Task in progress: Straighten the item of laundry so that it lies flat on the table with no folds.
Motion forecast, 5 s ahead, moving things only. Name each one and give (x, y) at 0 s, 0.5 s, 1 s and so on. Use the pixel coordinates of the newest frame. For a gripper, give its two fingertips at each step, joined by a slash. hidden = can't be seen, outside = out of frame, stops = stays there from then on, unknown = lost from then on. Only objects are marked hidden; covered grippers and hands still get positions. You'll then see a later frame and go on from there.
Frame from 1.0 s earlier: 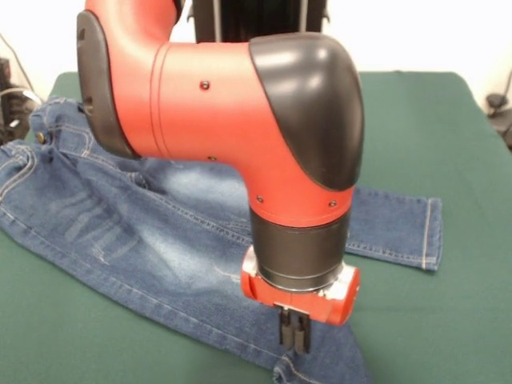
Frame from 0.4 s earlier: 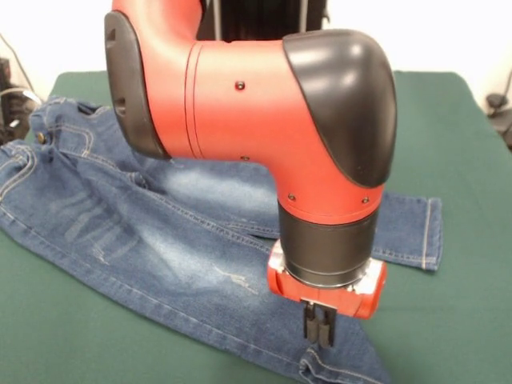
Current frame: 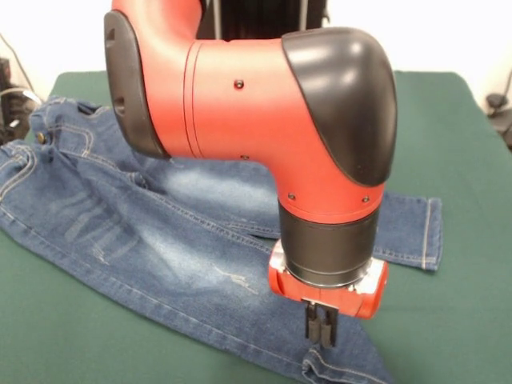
blue jeans: (206, 234) (206, 234) (208, 235) (210, 236) (211, 237) (212, 238) (215, 239) stops
gripper: (321, 345)/(321, 345) (327, 339)/(327, 339) (344, 316)/(344, 316) (364, 310)/(364, 310) (374, 309)/(374, 309) (381, 307)/(381, 307) (398, 303)/(398, 303) (424, 305)/(396, 297) (442, 296)/(402, 285) (456, 251)/(418, 237) (437, 221)/(400, 204)

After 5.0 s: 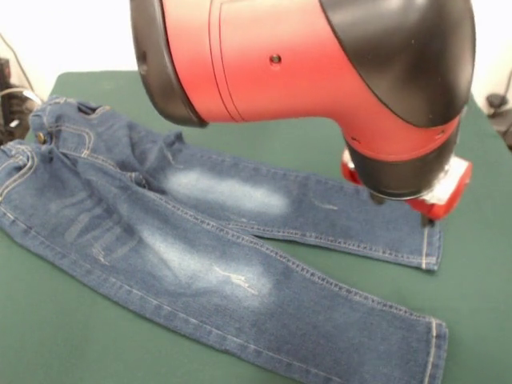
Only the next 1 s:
gripper: (419, 223)/(383, 206) (376, 231)/(342, 212) (339, 223)/(339, 223)

